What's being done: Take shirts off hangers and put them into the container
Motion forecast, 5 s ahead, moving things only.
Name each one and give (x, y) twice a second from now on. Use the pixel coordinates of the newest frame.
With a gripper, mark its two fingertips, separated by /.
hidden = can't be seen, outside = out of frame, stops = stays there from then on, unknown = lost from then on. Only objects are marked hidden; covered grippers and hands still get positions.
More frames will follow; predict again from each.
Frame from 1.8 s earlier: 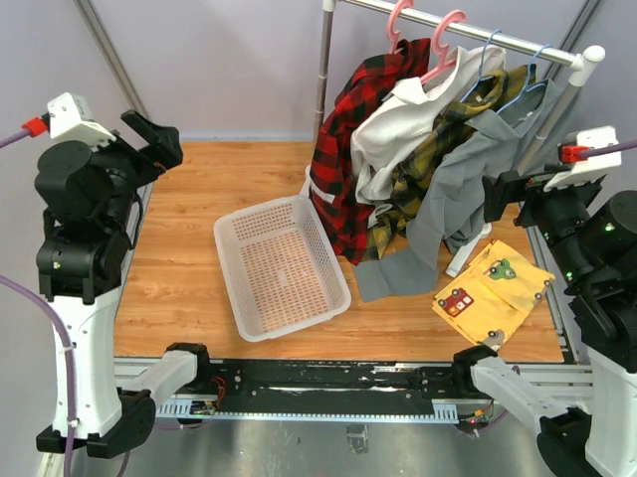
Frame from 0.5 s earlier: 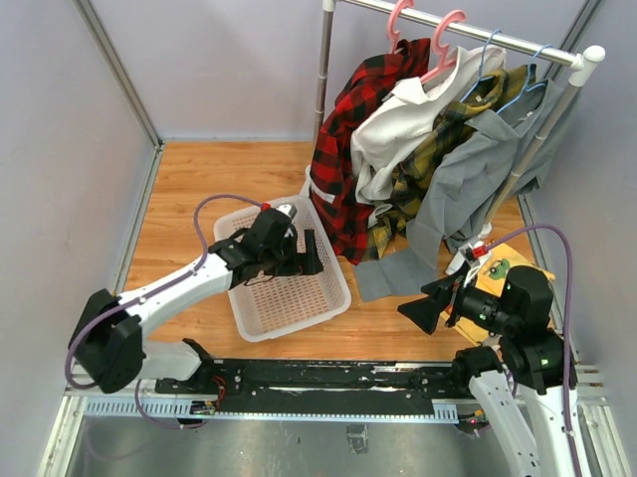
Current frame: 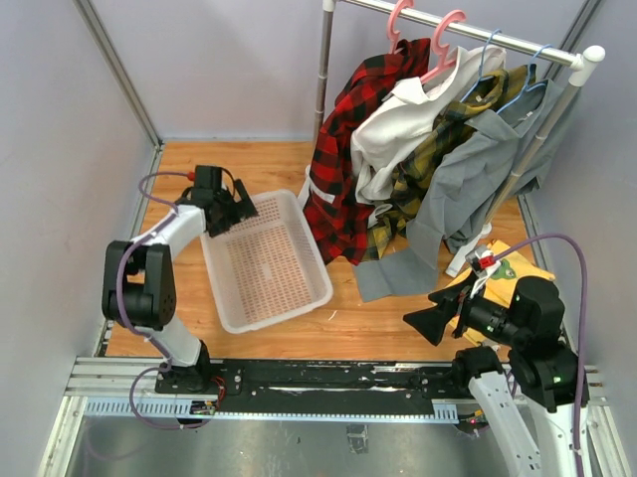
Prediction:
white plastic basket: (265, 261) (240, 244) (240, 243) (240, 243) (226, 236) (212, 228) (202, 222) (198, 221) stops
robot's left gripper: (228, 228)/(255, 213) (227, 199)/(256, 188) (299, 250)/(331, 256) (339, 270)/(367, 278) (281, 276)/(313, 272) (266, 265)/(298, 260) (284, 258)/(315, 255) (255, 253)/(284, 245) (258, 244)/(286, 243) (245, 254)/(274, 254) (239, 258)/(268, 258)
robot's right gripper: (405, 315)/(427, 296) (406, 322)/(429, 303) (405, 308)/(430, 292) (407, 301)/(434, 286) (411, 295)/(441, 283) (415, 291)/(446, 280) (428, 285)/(461, 273) (451, 271)/(491, 266) (473, 213)/(517, 222) (463, 151)/(496, 168) (468, 137)/(500, 157)

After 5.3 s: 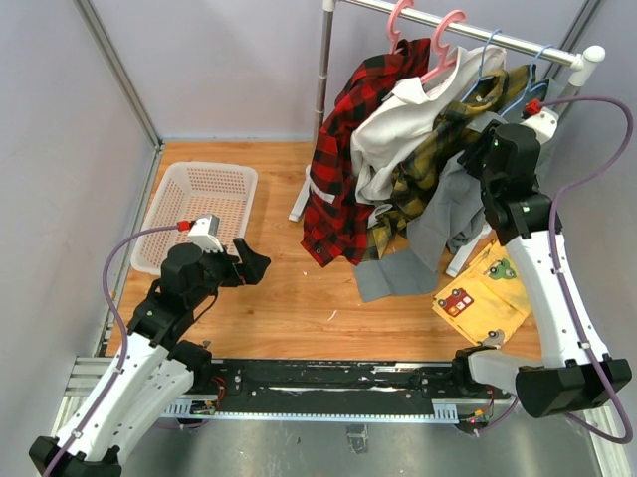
grey shirt: (466, 190) (461, 200) (460, 202) (457, 209) (454, 230) (443, 260) (430, 276) (416, 291) (394, 303) (376, 313) (376, 314)
blue wire hanger: (520, 109) (524, 108) (524, 104) (511, 117) (479, 164) (449, 215) (412, 202) (375, 191) (344, 218) (318, 239) (320, 241)
robot's left gripper: (239, 259)/(268, 258) (238, 259)/(268, 257) (237, 259)/(268, 257) (234, 258)/(265, 256) (231, 256)/(262, 255) (232, 255)/(262, 255) (230, 254)/(260, 253) (223, 253)/(254, 251) (233, 244)/(260, 249) (242, 236)/(264, 251) (257, 237)/(274, 254)
robot's right gripper: (471, 146)/(487, 155) (484, 147)/(486, 148) (489, 144)/(490, 145) (484, 157)/(486, 158) (458, 212)/(460, 212) (443, 269)/(444, 269) (470, 286)/(471, 285) (427, 244)/(427, 243) (383, 258)/(383, 257) (361, 259)/(361, 258) (362, 264)/(363, 263)

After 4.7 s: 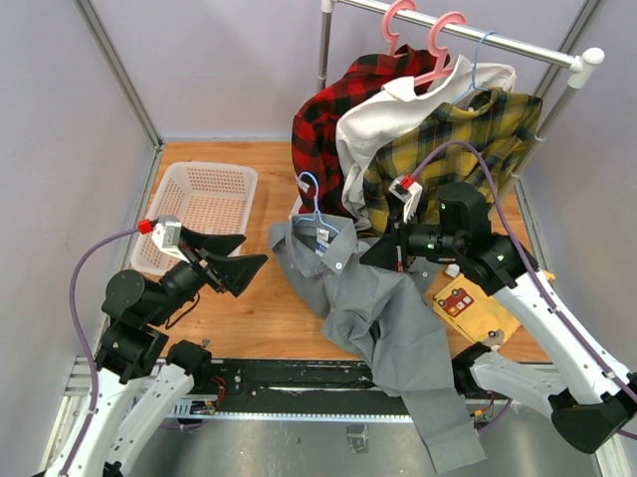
grey shirt: (376, 313) (376, 315) (376, 321) (373, 326) (348, 307) (321, 287) (300, 274) (283, 262) (281, 266) (290, 285) (299, 305)
blue wire hanger: (318, 240) (320, 242) (314, 253) (309, 262) (267, 250) (221, 236) (199, 224) (186, 224) (202, 238) (241, 258) (281, 277)
robot's left gripper: (246, 237)/(266, 253) (264, 240)/(279, 256) (289, 236)/(302, 251) (299, 226)/(311, 236) (300, 235)/(301, 235) (208, 199)/(209, 199) (171, 184)/(172, 184) (173, 180)/(174, 180) (160, 189)/(161, 189) (234, 207)/(234, 208) (284, 243)/(285, 243)
robot's right gripper: (361, 260)/(362, 260) (363, 263)/(363, 263) (356, 277)/(357, 276) (354, 285)/(354, 284) (354, 288)/(359, 277) (387, 257)/(416, 230) (367, 304)/(378, 275) (344, 286)/(359, 270) (324, 220)/(342, 206) (379, 259)/(411, 242) (379, 266)/(402, 243)

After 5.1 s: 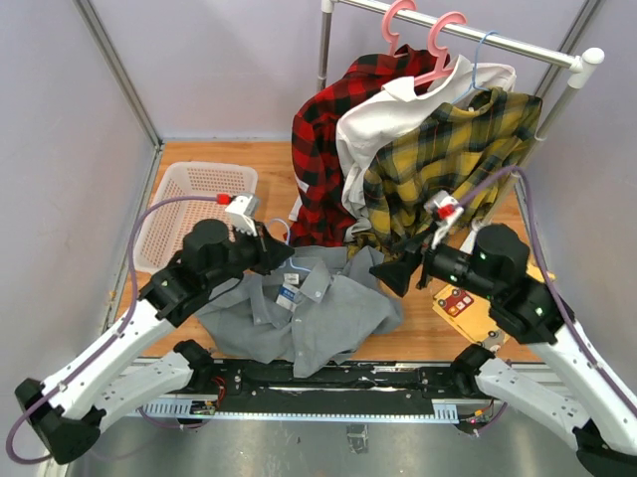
blue wire hanger: (289, 281) (294, 284) (295, 286) (289, 286) (280, 286) (270, 284) (269, 280) (267, 279) (262, 279) stops
robot's left gripper: (293, 249)/(294, 249) (309, 258)/(310, 258) (302, 255)/(302, 255) (286, 255)/(286, 255) (264, 256)/(265, 257) (255, 255)/(256, 256) (245, 247)/(246, 247) (247, 249)/(248, 249) (237, 248)/(237, 248) (234, 247)/(234, 247) (244, 250)/(244, 250)
robot's right gripper: (370, 268)/(390, 247) (333, 297)/(349, 278) (337, 286)/(338, 285) (342, 276)/(343, 275) (361, 271)/(362, 270) (364, 268)/(365, 267) (346, 276)/(371, 254) (347, 273)/(361, 262) (367, 265)/(368, 264) (379, 269)/(380, 268) (366, 271)/(392, 254)

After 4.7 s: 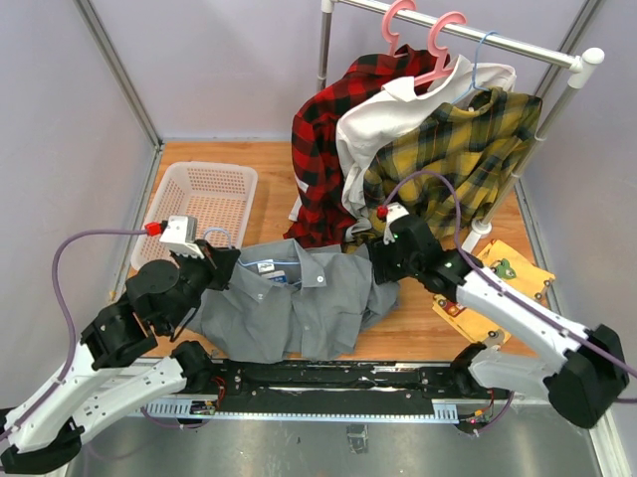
blue wire hanger: (257, 277) (263, 279) (268, 280) (272, 280) (271, 280) (279, 282) (283, 283) (280, 276) (279, 275) (285, 280) (293, 288)
robot's left gripper: (238, 249)/(238, 249) (249, 250)/(250, 250) (249, 250)/(250, 250) (254, 254)/(255, 254) (246, 252)/(247, 252) (261, 254)/(262, 254) (268, 259)/(269, 259) (262, 260)/(262, 261) (257, 263)/(257, 263) (260, 260)/(260, 260) (267, 262)/(267, 263)
robot's right gripper: (369, 270)/(388, 263) (353, 286)/(374, 262) (347, 286)/(349, 283) (367, 263)/(368, 262) (370, 263)/(386, 256) (342, 278)/(366, 256) (326, 272)/(351, 254) (358, 256)/(360, 255) (353, 268)/(359, 264) (378, 276)/(401, 257) (379, 286)/(400, 259)

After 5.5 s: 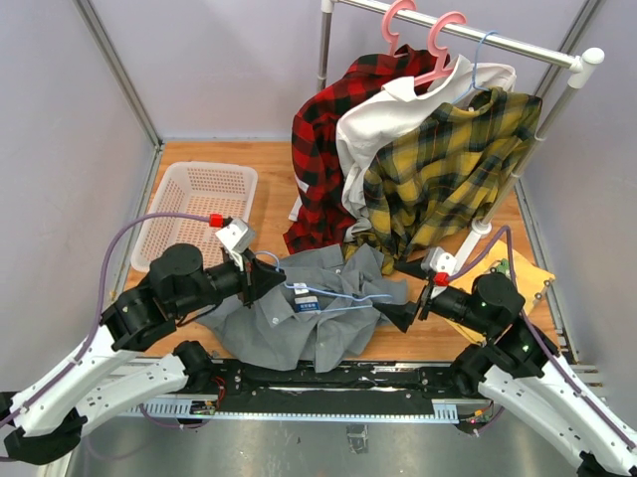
blue wire hanger: (302, 295) (296, 301) (293, 302) (294, 304) (299, 300) (331, 284) (357, 266) (369, 256) (353, 270) (320, 291) (315, 295)
robot's left gripper: (286, 274)/(286, 275) (285, 281)/(285, 282) (285, 282)/(285, 283) (288, 284)/(288, 284) (284, 278)/(285, 280) (265, 264)/(287, 284) (272, 260)/(297, 275) (280, 246)/(304, 261) (295, 240)/(315, 258) (314, 245)/(333, 259) (307, 247)/(321, 254)
robot's right gripper: (374, 303)/(392, 267) (355, 320)/(362, 286) (349, 337)/(350, 308) (351, 337)/(351, 312) (346, 331)/(346, 317) (358, 317)/(362, 303) (389, 313)/(394, 298) (419, 300)/(427, 287) (379, 315)/(383, 300) (355, 326)/(355, 310) (354, 329)/(353, 313)

